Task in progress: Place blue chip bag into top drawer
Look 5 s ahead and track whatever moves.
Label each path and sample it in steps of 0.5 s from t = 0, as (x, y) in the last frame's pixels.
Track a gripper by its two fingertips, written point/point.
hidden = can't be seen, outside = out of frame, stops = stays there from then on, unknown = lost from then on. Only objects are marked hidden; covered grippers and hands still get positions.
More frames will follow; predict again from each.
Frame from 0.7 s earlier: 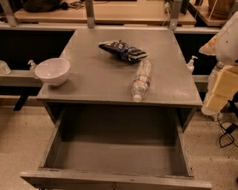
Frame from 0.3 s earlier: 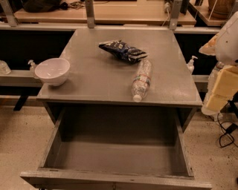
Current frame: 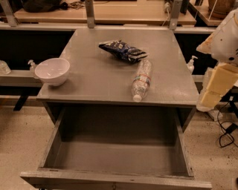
blue chip bag: (123, 52) (123, 52) (123, 52) (123, 52) (123, 52) (123, 52) (122, 53) (121, 54) (120, 53) (119, 51) (115, 46)
robot gripper with yellow fingers: (202, 109)/(197, 49) (172, 79)/(172, 27) (144, 61)/(145, 22) (120, 56)/(123, 28) (107, 65)/(114, 37) (109, 66)/(115, 39) (110, 63)/(114, 45) (112, 60)/(113, 52) (113, 57)/(113, 52) (112, 52)/(113, 47) (108, 44)/(109, 39)

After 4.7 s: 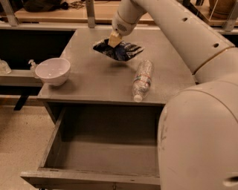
blue chip bag: (118, 50) (114, 44) (109, 38) (104, 33) (98, 33) (92, 32) (95, 65) (100, 103) (98, 114) (96, 126) (96, 132)
robot gripper with yellow fingers: (111, 48)/(112, 44) (106, 41)/(107, 37) (102, 35)/(103, 30) (96, 30)/(97, 25) (87, 29)/(89, 22) (78, 27)/(80, 19) (84, 62)/(86, 52) (92, 101)/(94, 91) (90, 112)/(92, 102) (88, 122)/(90, 113) (90, 130)/(91, 121)

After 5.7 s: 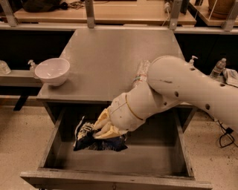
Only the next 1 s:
blue chip bag: (100, 137) (97, 143) (93, 161)
robot gripper with yellow fingers: (94, 137)/(93, 129) (97, 145)/(92, 123) (107, 166)/(90, 104)

